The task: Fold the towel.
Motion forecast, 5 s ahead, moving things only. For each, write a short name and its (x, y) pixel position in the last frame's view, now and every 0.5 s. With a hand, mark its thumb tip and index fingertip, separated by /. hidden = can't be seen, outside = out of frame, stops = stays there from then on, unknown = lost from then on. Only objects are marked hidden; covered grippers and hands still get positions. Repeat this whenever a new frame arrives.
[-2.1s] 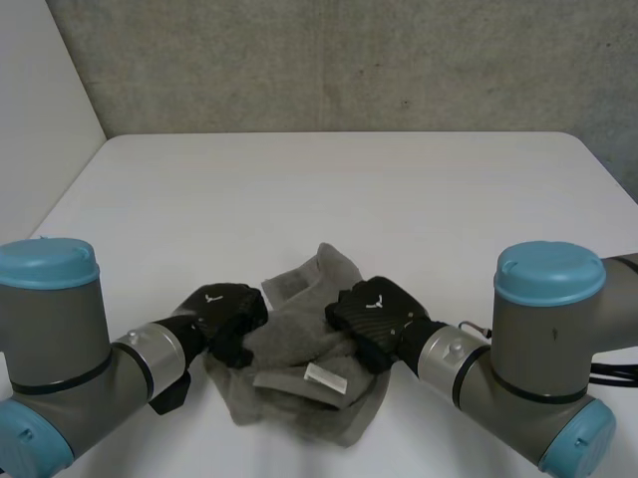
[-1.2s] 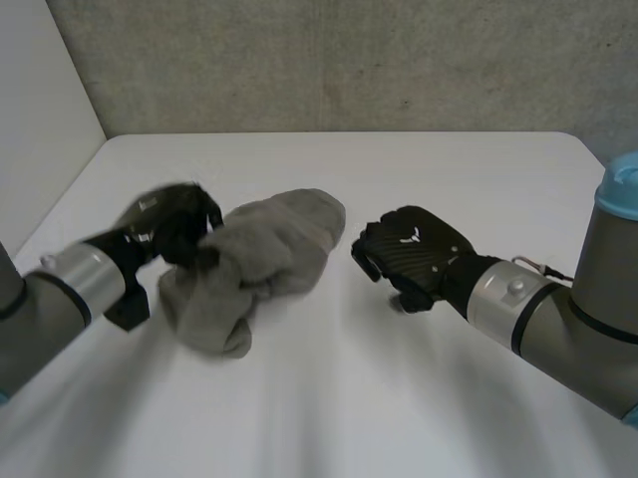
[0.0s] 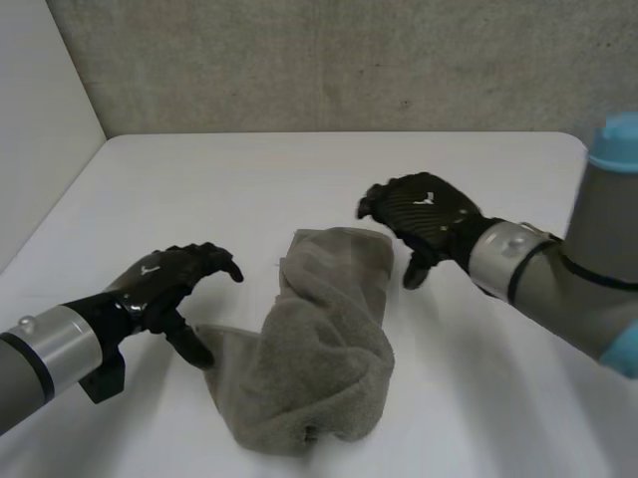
gray towel: (312, 346) (296, 322) (280, 298) (269, 285) (276, 305) (295, 317) (328, 333) (337, 332) (323, 194) (299, 110) (313, 245)
left hand: (207, 362)/(240, 279) (188, 296)/(212, 233) (168, 230)/(183, 188) (150, 204)/(158, 179) (143, 287)/(149, 262) (150, 291)/(157, 267) (162, 296)/(169, 270) (162, 295)/(169, 269) (162, 273)/(169, 246) outside (160, 277)/(172, 254)
right hand: (410, 285)/(360, 215) (408, 225)/(367, 160) (405, 165)/(374, 106) (398, 159)/(371, 105) (385, 288)/(350, 243) (431, 330)/(385, 288) (489, 366)/(431, 318) (475, 308)/(443, 280) (484, 153)/(463, 135) (497, 133)/(476, 112) (485, 306)/(456, 271)

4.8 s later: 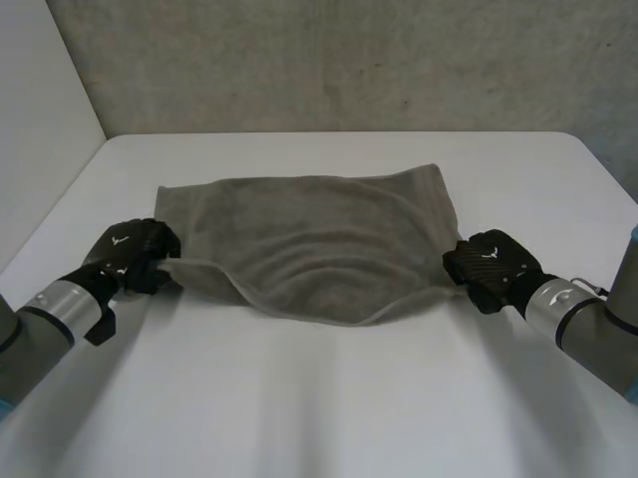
gray towel: (313, 244) (313, 247) (320, 243) (355, 229) (346, 260) (341, 257) (341, 253) (341, 257) (341, 257) (364, 260) (445, 274)
left hand: (164, 279)/(176, 256) (157, 279)/(169, 256) (154, 283)/(166, 261) (127, 244)/(140, 225) (153, 256)/(167, 233) (171, 244)/(184, 219) (180, 248)/(194, 204) (171, 269)/(187, 207) (171, 292)/(180, 228) stops
right hand: (480, 304)/(457, 281) (491, 307)/(457, 265) (512, 283)/(488, 256) (597, 207)/(582, 185) (559, 246)/(540, 221) (518, 232)/(502, 206) (497, 226)/(481, 176) (507, 259)/(480, 192) (525, 298)/(505, 253) (548, 280)/(533, 249) (610, 262)/(597, 228)

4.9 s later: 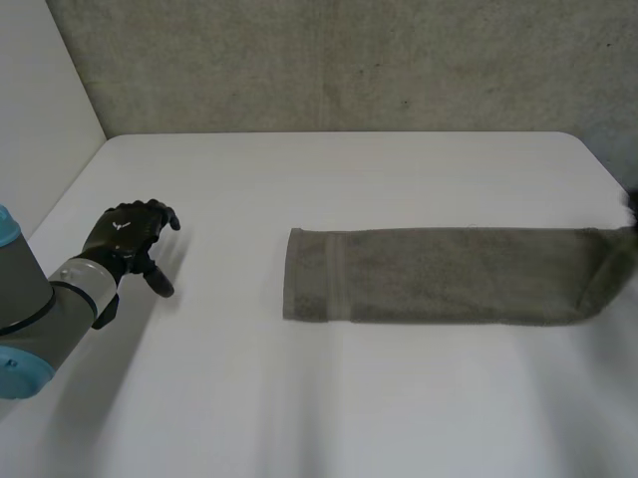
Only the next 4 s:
gray towel: (459, 275) (390, 272) (362, 271) (362, 271) (363, 271) (422, 294) (386, 286) (377, 296) (369, 306)
left hand: (168, 293)/(177, 228) (178, 299)/(188, 234) (211, 317)/(228, 249) (242, 316)/(263, 251) (266, 321)/(289, 256) (260, 315)/(282, 247) (249, 273)/(270, 199) (284, 313)/(303, 242) (318, 354)/(336, 285)
right hand: (636, 256)/(630, 225) (496, 287)/(467, 242) (448, 309)/(422, 266) (454, 315)/(435, 277) (459, 308)/(439, 273) (525, 333)/(507, 300) (369, 303)/(341, 267) (396, 320)/(368, 263) (424, 337)/(395, 259)

